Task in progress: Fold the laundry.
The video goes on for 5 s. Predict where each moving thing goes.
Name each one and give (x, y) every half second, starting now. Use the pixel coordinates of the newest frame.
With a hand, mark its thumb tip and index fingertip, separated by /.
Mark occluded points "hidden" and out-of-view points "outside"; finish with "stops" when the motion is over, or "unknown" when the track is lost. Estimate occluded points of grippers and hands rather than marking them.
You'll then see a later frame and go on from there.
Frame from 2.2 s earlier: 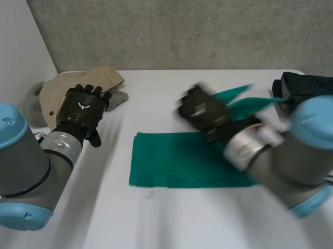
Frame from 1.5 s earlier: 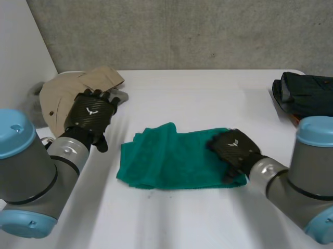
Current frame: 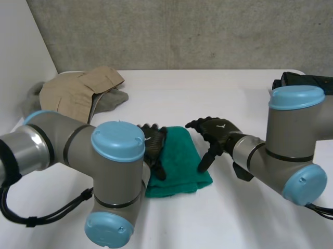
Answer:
green towel: (173, 163) (169, 163) (162, 163) (162, 161) (161, 158) (176, 131) (191, 104) (313, 73) (311, 85) stops
left robot hand: (163, 178)/(165, 129) (138, 175)/(149, 126) (181, 144)/(213, 88) (177, 144)/(210, 88) (173, 144)/(208, 89) (167, 134)/(201, 81) (161, 125)/(194, 73) (161, 122)/(193, 68) (171, 130)/(206, 75) (151, 94)/(180, 29) (60, 93)/(69, 58)
right robot hand: (201, 170)/(186, 126) (197, 175)/(176, 132) (181, 198)/(155, 154) (181, 194)/(156, 154) (181, 191)/(158, 154) (191, 149)/(173, 119) (200, 106)/(187, 83) (331, 83)/(324, 56) outside outside (250, 132)/(231, 83)

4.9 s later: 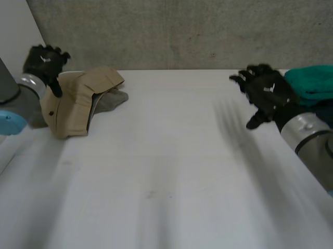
khaki shorts: (76, 99) (77, 95) (127, 121) (167, 140) (162, 132) (159, 126) (159, 122) (153, 96) (151, 64) (173, 126) (178, 143)
left robot hand: (59, 95)/(69, 56) (63, 85)/(70, 67) (119, 103)/(130, 70) (155, 122)/(169, 79) (116, 141)/(128, 113) (93, 146)/(102, 128) (93, 132)/(100, 117) (92, 125)/(95, 112) outside (98, 35)/(97, 14) (121, 76)/(126, 27)
right robot hand: (249, 127)/(231, 77) (254, 152)/(235, 104) (265, 149)/(248, 99) (265, 149)/(250, 99) (222, 161)/(206, 122) (196, 163)/(179, 132) (193, 151)/(177, 125) (191, 145)/(180, 129) outside (246, 60)/(241, 38) (239, 88)/(230, 43)

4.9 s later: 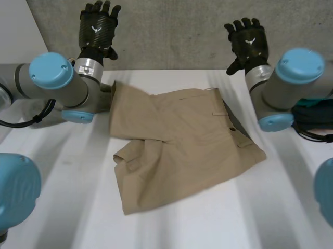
khaki shorts: (178, 143) (178, 143) (177, 140) (178, 140) (181, 144) (182, 145) (187, 148) (192, 145) (195, 139) (197, 134) (206, 136)
left robot hand: (115, 58)/(119, 7) (138, 142)/(148, 100) (136, 207)/(150, 167) (128, 197)/(138, 172) (117, 208)/(133, 176) (129, 212)/(143, 182) (125, 213)/(144, 181) (125, 158)/(138, 134) (129, 111)/(139, 84) (137, 113)/(149, 68) (135, 122)/(146, 71)
right robot hand: (228, 73)/(225, 25) (268, 142)/(244, 104) (262, 173)/(239, 151) (251, 157)/(240, 146) (262, 158)/(252, 150) (261, 162)/(253, 152) (268, 174)/(257, 164) (263, 148)/(250, 134) (256, 121)/(243, 95) (259, 125)/(249, 96) (251, 132)/(237, 115)

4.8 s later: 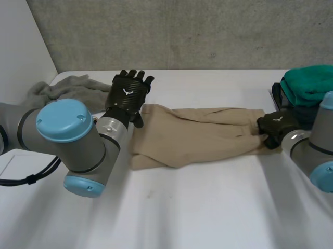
green towel: (311, 85) (311, 85) (311, 85) (311, 85) (311, 85) (311, 85) (311, 86) (309, 94) stops
khaki shorts: (200, 135) (207, 138) (191, 146) (191, 146) (190, 143) (210, 110) (290, 34) (316, 82) stops
gray towel: (70, 101) (70, 101) (70, 101) (70, 101) (70, 101) (70, 101) (70, 101) (70, 101) (70, 101) (70, 101) (73, 94)
left robot hand: (139, 126)/(152, 78) (134, 115)/(145, 60) (153, 114)/(164, 62) (171, 154)/(184, 110) (192, 118)/(228, 62) (191, 118)/(231, 60) (182, 104)/(221, 42) (186, 118)/(224, 59) (174, 83)/(208, 35) (116, 55)/(134, 26) (73, 87)/(82, 56)
right robot hand: (267, 144)/(260, 132) (229, 121)/(209, 93) (207, 129)/(193, 80) (218, 162)/(202, 123) (205, 173)/(186, 132) (222, 121)/(213, 95) (298, 31)/(291, 8) outside outside outside (259, 155)/(235, 111)

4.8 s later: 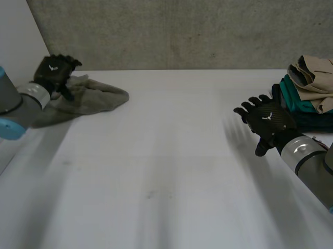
gray towel: (70, 101) (77, 82) (111, 89) (221, 174) (218, 177) (218, 173) (220, 167) (221, 162) (221, 143) (208, 142) (194, 149)
left robot hand: (71, 99)/(81, 64) (76, 69)/(83, 43) (98, 60)/(105, 43) (169, 136)/(178, 112) (149, 183)/(160, 145) (151, 192)/(162, 155) (159, 190)/(169, 160) (166, 189)/(176, 164) (138, 145)/(145, 125) (131, 132)/(136, 113) (138, 138)/(142, 121)
right robot hand: (259, 154)/(235, 110) (259, 158)/(236, 114) (262, 158)/(240, 114) (266, 156)/(249, 109) (251, 196)/(227, 146) (249, 194)/(226, 152) (249, 182)/(232, 150) (250, 170)/(237, 148) (272, 123)/(260, 105) (272, 111)/(259, 81) (233, 138)/(223, 103)

